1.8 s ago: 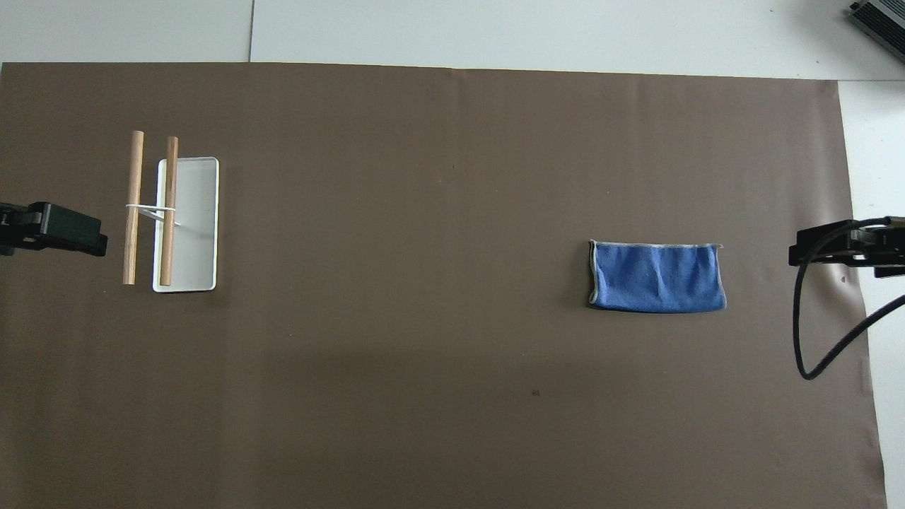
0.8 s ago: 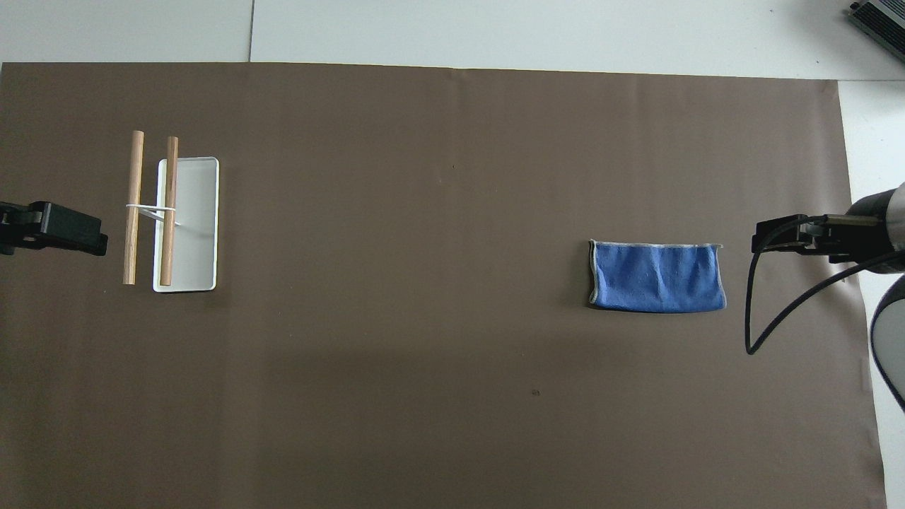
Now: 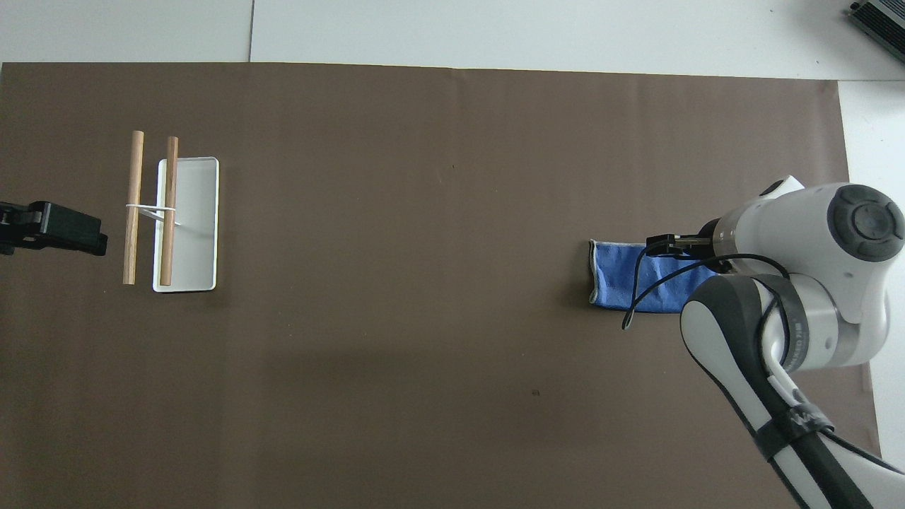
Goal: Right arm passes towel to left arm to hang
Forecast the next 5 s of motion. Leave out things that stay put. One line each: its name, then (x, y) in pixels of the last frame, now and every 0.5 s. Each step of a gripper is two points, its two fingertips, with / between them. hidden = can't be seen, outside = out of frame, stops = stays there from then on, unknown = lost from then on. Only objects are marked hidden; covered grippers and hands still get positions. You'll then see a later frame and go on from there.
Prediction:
blue towel: (658, 277) (658, 277) (658, 276) (656, 271) (635, 251) (605, 232) (521, 225) (449, 238) (420, 246) stops
robot's left gripper: (98, 245)/(11, 245) (98, 245)/(11, 245) (98, 245)/(11, 245) (98, 245)/(11, 245) (98, 245)/(11, 245) (98, 244)/(11, 245) (120, 236)/(36, 234) (255, 229)/(193, 250) (343, 238)/(303, 288) (391, 240)/(372, 300) (404, 240)/(401, 276)
robot's right gripper: (708, 253)/(654, 250) (685, 263)/(636, 261) (680, 267)/(633, 270) (662, 268)/(641, 268) (644, 256)/(642, 256) (620, 224)/(617, 224) (533, 217)/(531, 217) (459, 230)/(458, 229) (434, 238)/(433, 236) stops

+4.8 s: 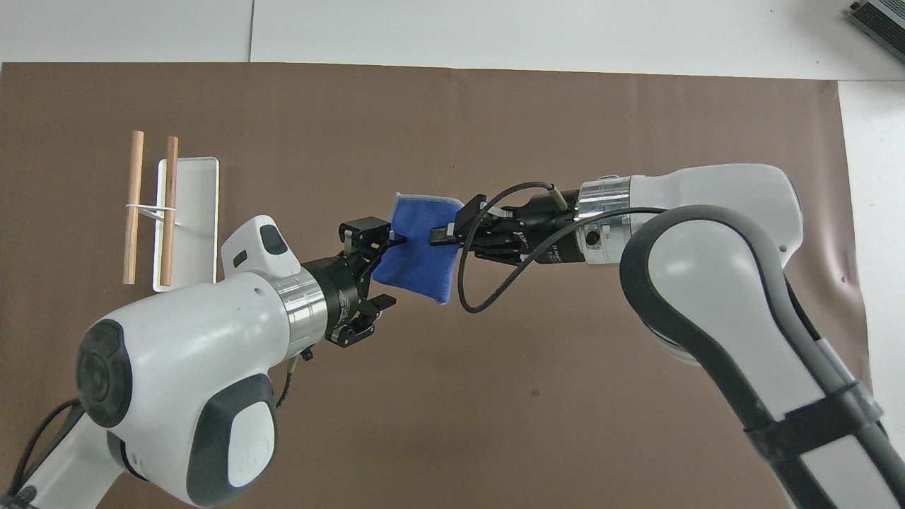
blue towel: (420, 247) (428, 249) (419, 248) (349, 228) (266, 214) (199, 212) (153, 211) (139, 209) (160, 211) stops
robot's left gripper: (398, 236)/(388, 296) (401, 250)/(400, 257) (388, 242)/(388, 244) (333, 214)/(333, 215) (236, 185)/(236, 186) (139, 184)/(140, 185) (79, 186)/(80, 187) (58, 200)/(62, 204) (7, 187)/(50, 224) outside/(36, 210) (138, 124)/(143, 190)
robot's right gripper: (434, 239)/(432, 238) (435, 241)/(433, 239) (431, 243)/(429, 242) (488, 236)/(457, 221) (603, 207)/(546, 198) (704, 203)/(638, 189) (770, 227)/(696, 212) (874, 244)/(796, 227) (881, 250)/(803, 232) (873, 256)/(796, 236) (870, 264)/(791, 250)

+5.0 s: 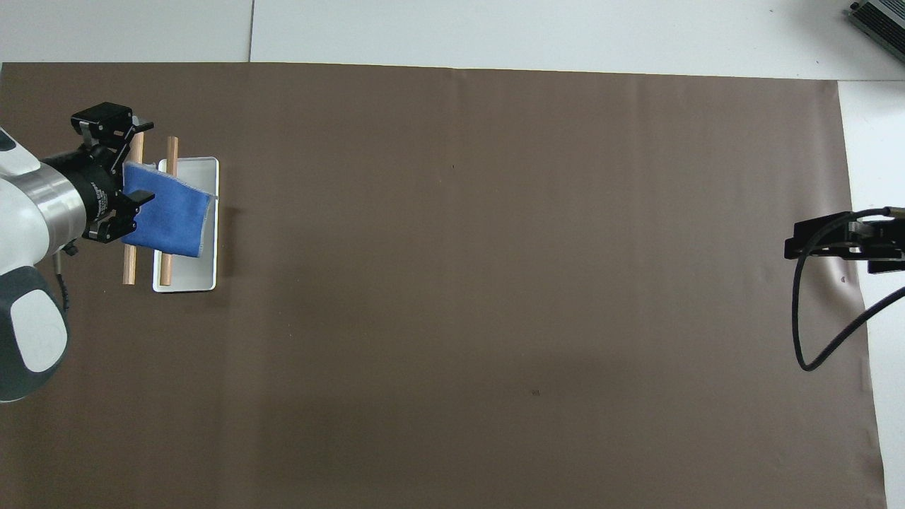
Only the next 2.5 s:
robot's left gripper: (147, 124)/(148, 189) (164, 116)/(111, 155) (118, 143)/(35, 145) (101, 208)/(14, 196) (99, 243)/(14, 231) (103, 243)/(17, 236)

